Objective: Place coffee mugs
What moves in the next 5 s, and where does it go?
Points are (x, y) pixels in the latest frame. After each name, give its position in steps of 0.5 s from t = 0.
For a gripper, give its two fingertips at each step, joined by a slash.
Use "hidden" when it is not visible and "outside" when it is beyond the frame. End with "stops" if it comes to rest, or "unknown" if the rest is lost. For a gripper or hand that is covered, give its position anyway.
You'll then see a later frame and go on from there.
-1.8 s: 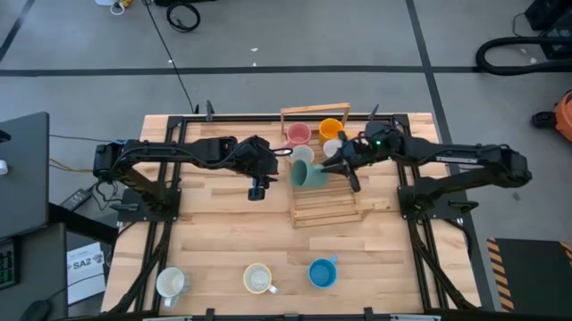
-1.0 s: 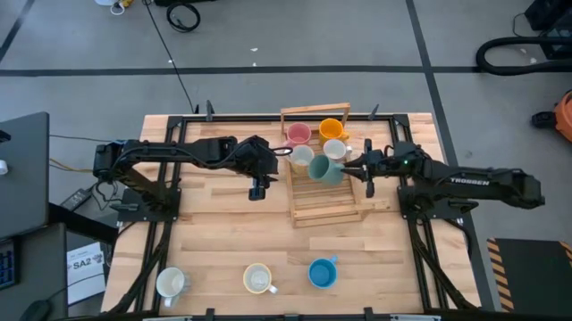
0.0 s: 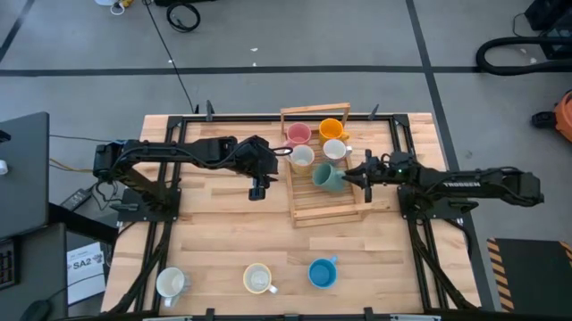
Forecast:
green mug: (329, 177) (329, 179) (327, 181) (321, 187) (315, 195) (312, 203) stops
robot's left gripper: (277, 174)/(277, 179) (277, 174)/(277, 179) (277, 174)/(277, 179) (277, 174)/(277, 179) (277, 174)/(277, 179) (278, 180)/(278, 185) (290, 192)/(291, 196) (296, 194)/(298, 196) (298, 194)/(300, 196) (302, 203)/(304, 205) (307, 206)/(308, 208)

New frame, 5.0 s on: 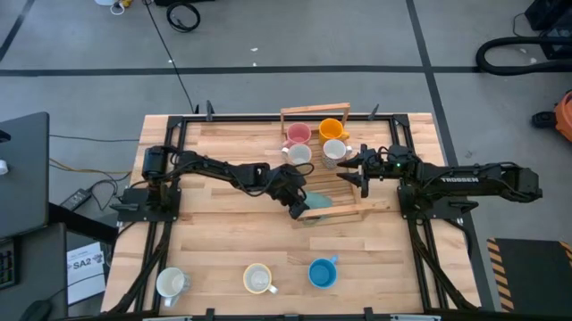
green mug: (316, 204) (318, 200) (313, 192) (308, 181) (305, 171) (302, 168) (301, 173) (300, 176) stops
robot's left gripper: (307, 206)/(308, 208) (311, 206)/(311, 206) (306, 197)/(306, 197) (296, 188)/(296, 188) (290, 171)/(290, 172) (290, 175)/(290, 175) (292, 181)/(292, 181) stops

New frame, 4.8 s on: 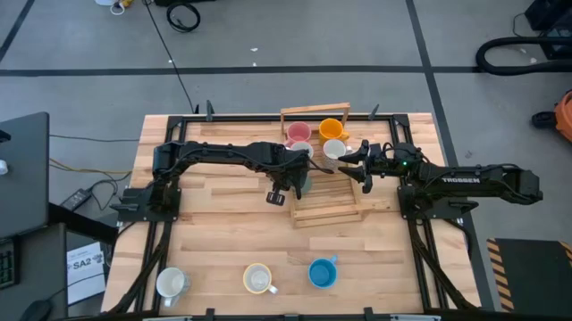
green mug: (299, 180) (300, 179) (301, 178) (303, 177) (308, 177) stops
robot's left gripper: (289, 182)/(289, 183) (290, 181)/(289, 184) (295, 179)/(294, 184) (302, 177)/(301, 182) (306, 178)/(305, 182) (308, 181)/(307, 185) (286, 171)/(285, 177) (256, 167)/(255, 172) (254, 188)/(254, 193) (261, 194)/(261, 199) (263, 194)/(263, 199)
robot's right gripper: (338, 167)/(338, 158) (338, 167)/(338, 158) (338, 167)/(338, 158) (338, 167)/(338, 158) (338, 167)/(338, 158) (339, 166)/(339, 156) (335, 169)/(333, 157) (332, 199)/(326, 186) (341, 263)/(331, 251) (345, 292)/(334, 280) (340, 293)/(330, 283)

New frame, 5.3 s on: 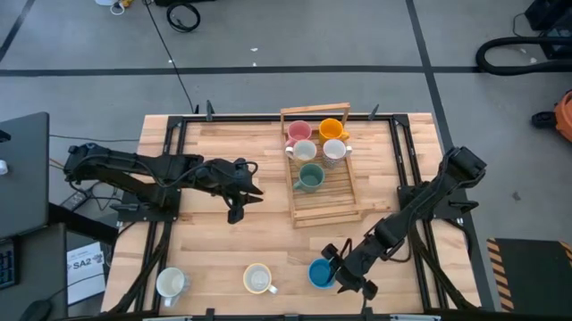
blue mug: (323, 273) (323, 272) (325, 271) (325, 270) (325, 269) (322, 276) (320, 276) (318, 257) (320, 211) (332, 175) (342, 165)
robot's right gripper: (338, 293)/(329, 283) (337, 288)/(328, 278) (338, 285)/(330, 277) (336, 284)/(332, 279) (334, 282)/(332, 280) (332, 288)/(330, 286) (332, 289)/(330, 287) (332, 272)/(330, 270) (330, 226)/(329, 224) (338, 190)/(337, 188) (349, 176)/(348, 174)

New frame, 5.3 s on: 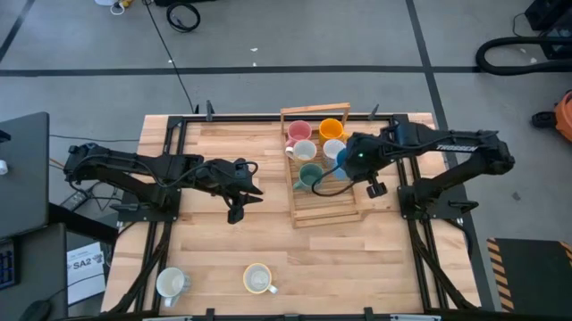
blue mug: (347, 164) (342, 172) stops
robot's left gripper: (263, 194)/(263, 199) (263, 194)/(263, 199) (263, 194)/(263, 199) (263, 194)/(263, 199) (263, 194)/(263, 199) (263, 194)/(263, 199) (263, 194)/(263, 199) (264, 194)/(264, 199) (266, 193)/(266, 198) (268, 202)/(268, 206) (270, 248)/(269, 254)
robot's right gripper: (352, 177)/(352, 175) (346, 185)/(345, 184) (344, 185)/(343, 183) (343, 186)/(342, 184) (342, 186)/(341, 184) (342, 187)/(341, 182) (342, 188)/(340, 181) (342, 189)/(340, 180) (338, 184)/(336, 175) (333, 181)/(330, 172) (330, 195)/(326, 185)

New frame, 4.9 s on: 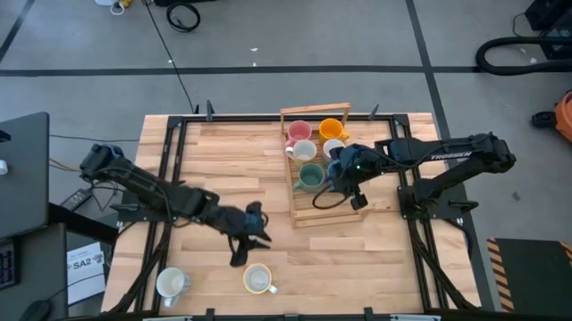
patterned mug with yellow rim: (258, 278) (258, 278) (258, 278) (258, 278) (258, 276) (270, 263) (283, 253) (289, 251) (290, 254) (292, 255) (294, 256)
robot's left gripper: (272, 240)/(271, 245) (262, 260)/(261, 265) (259, 262)/(258, 267) (257, 263)/(257, 268) (260, 262)/(260, 265) (267, 249)/(267, 250) (273, 235)/(273, 235) (280, 241)/(280, 241) (280, 241)/(280, 241) (281, 241)/(281, 241) (285, 240)/(286, 240)
robot's right gripper: (330, 192)/(326, 183) (329, 201)/(325, 192) (329, 203)/(325, 193) (329, 203)/(325, 193) (327, 202)/(323, 193) (329, 209)/(324, 199) (320, 217)/(316, 208) (311, 244)/(305, 234) (299, 258)/(294, 249) (298, 254)/(294, 245) (304, 258)/(298, 250)

